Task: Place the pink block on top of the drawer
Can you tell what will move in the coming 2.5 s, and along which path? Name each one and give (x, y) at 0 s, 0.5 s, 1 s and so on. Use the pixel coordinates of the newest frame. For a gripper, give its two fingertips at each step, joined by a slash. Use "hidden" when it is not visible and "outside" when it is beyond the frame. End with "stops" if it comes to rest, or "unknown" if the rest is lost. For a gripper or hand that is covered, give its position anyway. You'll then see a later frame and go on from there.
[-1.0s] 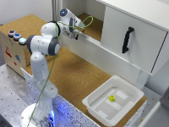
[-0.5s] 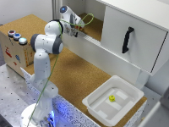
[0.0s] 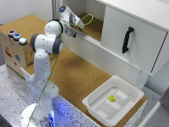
pink block: (80, 29) (78, 28) hidden hidden (55, 34) (54, 33)
gripper: (79, 27)/(78, 23) (77, 25)/(77, 22) (74, 25)/(74, 21) (64, 30)/(64, 26) (54, 31)/(53, 28) (46, 31)/(44, 29)

